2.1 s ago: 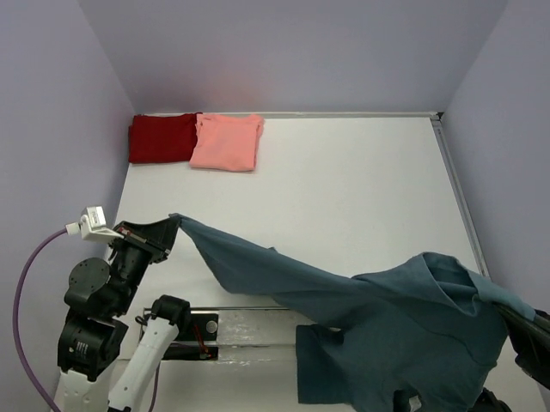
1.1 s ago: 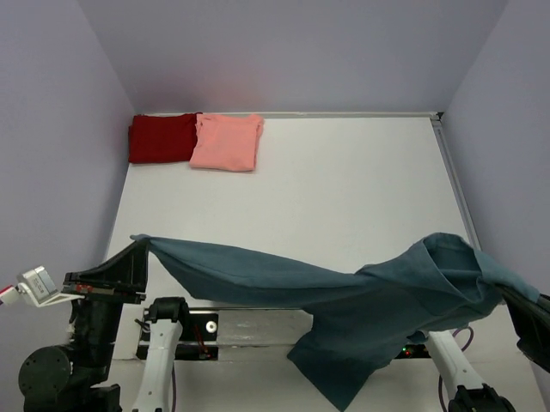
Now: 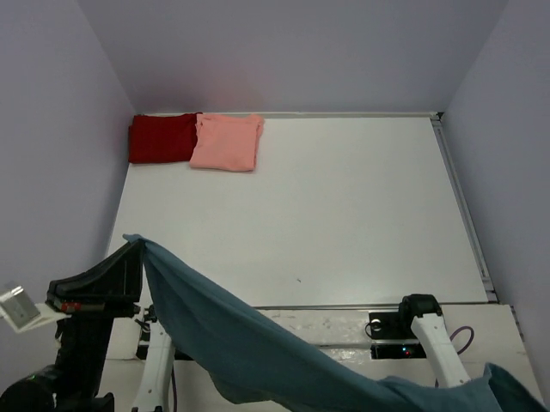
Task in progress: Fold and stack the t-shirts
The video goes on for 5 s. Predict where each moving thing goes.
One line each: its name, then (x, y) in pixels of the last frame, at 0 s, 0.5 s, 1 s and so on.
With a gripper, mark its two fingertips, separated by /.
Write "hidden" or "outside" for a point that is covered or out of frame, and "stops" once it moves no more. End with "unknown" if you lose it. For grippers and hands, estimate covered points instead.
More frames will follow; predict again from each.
teal t-shirt: (314, 373) (357, 307) (324, 272) (324, 270) (321, 270) (317, 267) (312, 260) (303, 251) (302, 249) (302, 246) (301, 242)
left gripper: (138, 239)/(143, 242) (159, 219)/(163, 222) (170, 216)/(173, 219) (181, 216)/(183, 219) (186, 209)/(188, 213) (195, 201)/(195, 205) (202, 189)/(202, 193) (210, 173)/(210, 177) (213, 174)/(213, 178) (214, 169)/(214, 173) (211, 168)/(211, 171)
right gripper: outside (496, 240)/(493, 244) (444, 184)/(442, 188) (417, 169)/(415, 173) (395, 154)/(394, 159) (374, 140)/(374, 144) (361, 127)/(362, 131) (354, 115)/(355, 119) (356, 122)/(357, 126) (356, 126)/(358, 129) (357, 127)/(359, 131)

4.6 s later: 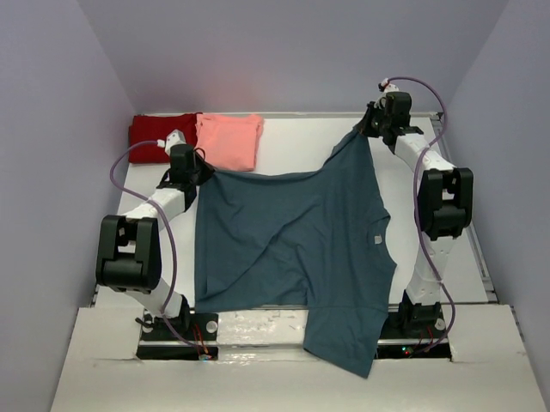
left gripper: (215, 168)/(215, 172) (210, 168)/(210, 171) (209, 167)/(209, 171) (201, 154)/(211, 166) (190, 141)/(214, 164) (195, 155)/(216, 180) (199, 170)/(219, 196) (201, 172)/(221, 199) (200, 171)/(220, 198) (198, 171)/(219, 197) (204, 189)/(215, 202)
right gripper: (357, 126)/(358, 130) (357, 127)/(359, 131) (357, 129)/(359, 132) (353, 133)/(359, 136) (347, 148)/(363, 153) (350, 174)/(367, 181) (352, 200)/(372, 209) (351, 221)/(370, 232) (350, 227)/(369, 237) (355, 227)/(375, 239) (358, 227)/(377, 239)

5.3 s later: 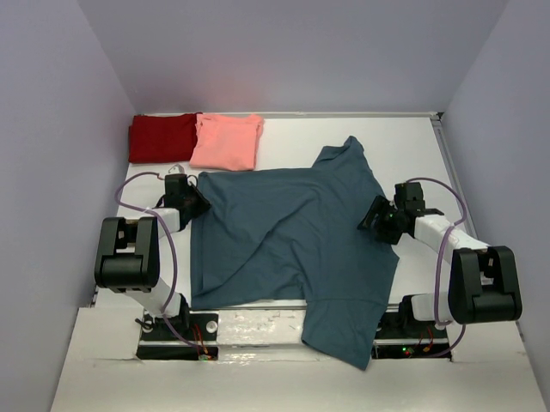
left gripper: (209, 203)/(211, 206) (207, 199)/(209, 202) (205, 196)/(207, 198) (202, 193)/(204, 195) (199, 191)/(203, 197) (197, 186)/(209, 199) (195, 181)/(215, 202) (197, 178)/(220, 203) (203, 178)/(221, 203) (203, 157)/(219, 179) (201, 134)/(216, 152)
right gripper: (358, 227)/(377, 239) (362, 230)/(371, 236) (363, 231)/(367, 234) (369, 230)/(372, 234) (371, 227)/(376, 231) (369, 220)/(378, 225) (367, 214)/(380, 220) (363, 205)/(379, 212) (354, 192)/(371, 199) (343, 163)/(361, 169) (333, 132)/(351, 137)

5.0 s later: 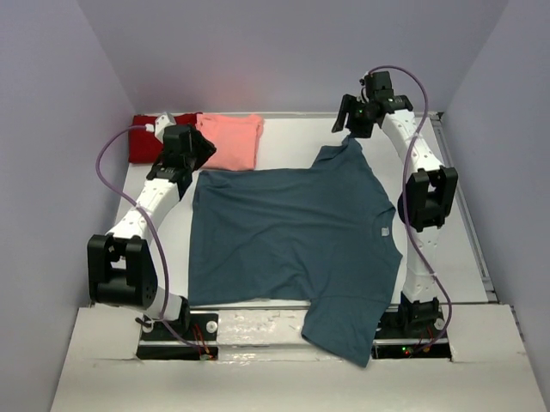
left gripper: (201, 133)/(217, 151) (197, 142)/(214, 159) (202, 162)/(194, 178) (210, 164)/(201, 178) (210, 168)/(204, 177) (211, 172)/(209, 176) (209, 171)/(208, 174) (207, 169)/(206, 173) (205, 169)/(204, 172) (205, 171)/(204, 175) (205, 176)/(204, 179)
right gripper: (333, 131)/(351, 136) (337, 145)/(356, 153) (338, 145)/(357, 152) (338, 152)/(357, 159) (338, 152)/(357, 159) (338, 152)/(357, 159) (336, 150)/(355, 157) (335, 148)/(353, 154) (334, 146)/(351, 152) (331, 147)/(346, 154) (330, 145)/(345, 152)

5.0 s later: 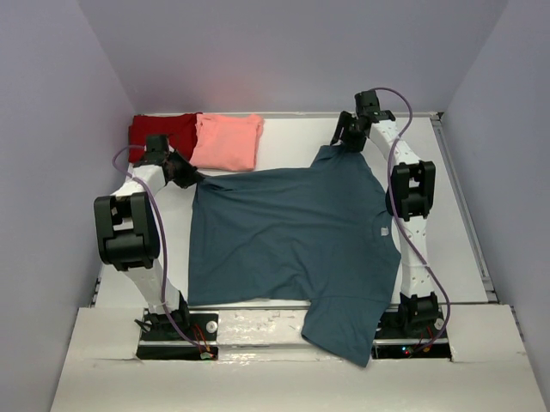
teal t-shirt: (299, 243) (300, 243) (300, 242) (301, 238) (302, 234) stops
left gripper: (205, 176)/(204, 179) (206, 185)/(204, 188) (206, 190)/(204, 192) (206, 193)/(205, 196) (207, 194)/(205, 197) (208, 195)/(206, 198) (208, 195)/(206, 198) (208, 194)/(206, 197) (208, 193)/(206, 196) (207, 191)/(205, 194) (205, 186)/(204, 188)
right gripper: (330, 145)/(345, 152) (327, 139)/(340, 147) (323, 131)/(338, 142) (329, 123)/(342, 136) (347, 118)/(358, 132) (361, 121)/(372, 134) (348, 126)/(357, 137) (345, 128)/(352, 137) (347, 128)/(352, 135) (349, 129)/(352, 134) (358, 120)/(359, 123)

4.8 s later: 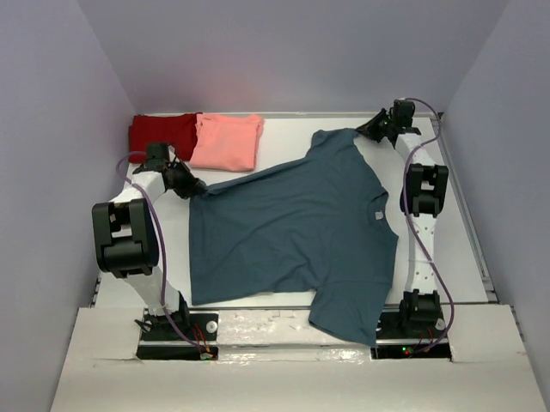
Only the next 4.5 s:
teal t-shirt: (302, 233) (303, 229) (301, 228) (301, 227) (301, 226) (301, 227) (301, 230) (301, 233) (302, 242) (302, 246)
left gripper: (207, 189)/(205, 191) (203, 181)/(201, 184) (199, 168)/(198, 171) (201, 165)/(199, 168) (202, 163)/(200, 165) (199, 164)/(198, 167) (197, 171)/(195, 173) (197, 173)/(195, 175) (199, 183)/(197, 186) (201, 192)/(199, 195)
right gripper: (356, 129)/(357, 131) (362, 107)/(363, 110) (360, 113)/(361, 116) (360, 109)/(361, 111) (359, 104)/(360, 107) (360, 112)/(361, 115) (365, 122)/(366, 124) (370, 132)/(371, 135) (371, 153)/(372, 155) (374, 173)/(376, 176)

